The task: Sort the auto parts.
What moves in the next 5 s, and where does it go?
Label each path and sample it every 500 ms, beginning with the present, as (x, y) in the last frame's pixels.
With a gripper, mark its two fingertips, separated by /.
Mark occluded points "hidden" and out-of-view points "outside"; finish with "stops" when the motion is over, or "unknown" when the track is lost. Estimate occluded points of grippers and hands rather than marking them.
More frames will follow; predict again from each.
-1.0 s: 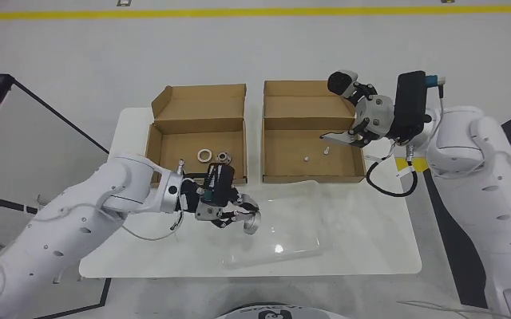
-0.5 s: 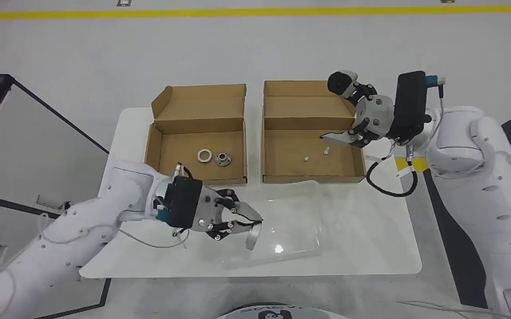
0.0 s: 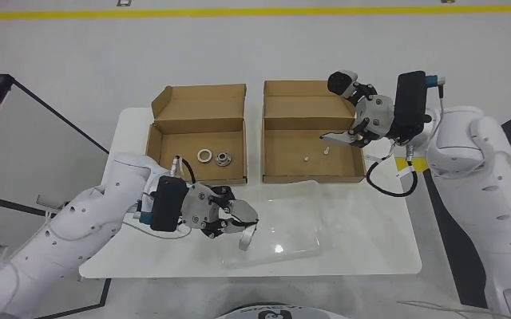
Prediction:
silver metal ring: (248, 237) (245, 222) (212, 198) (180, 185) (148, 172) (145, 167) (149, 163) (153, 160) (138, 160) (127, 161) (129, 158)
robot's left gripper: (258, 224)/(258, 225) (254, 208)/(254, 209) (218, 181)/(218, 182) (167, 188)/(167, 191) (137, 163)/(138, 165) (186, 149)/(186, 150) (142, 142)/(142, 144) (135, 133)/(135, 135) (158, 142)/(159, 144) (131, 137)/(131, 139) (131, 137)/(131, 139)

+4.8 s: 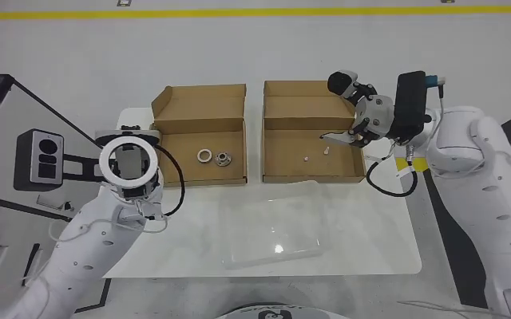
silver metal ring: (129, 162) (130, 152) (205, 102) (237, 127) (228, 136) (205, 143) (190, 148) (185, 152) stops
robot's left gripper: (131, 137)/(131, 139) (132, 128)/(132, 130) (206, 86)/(206, 87) (244, 118)/(245, 119) (231, 130)/(231, 130) (206, 137)/(206, 137) (191, 142)/(191, 142) (188, 146)/(188, 147) (188, 150)/(188, 150) (189, 133)/(185, 159) (193, 102)/(195, 147)

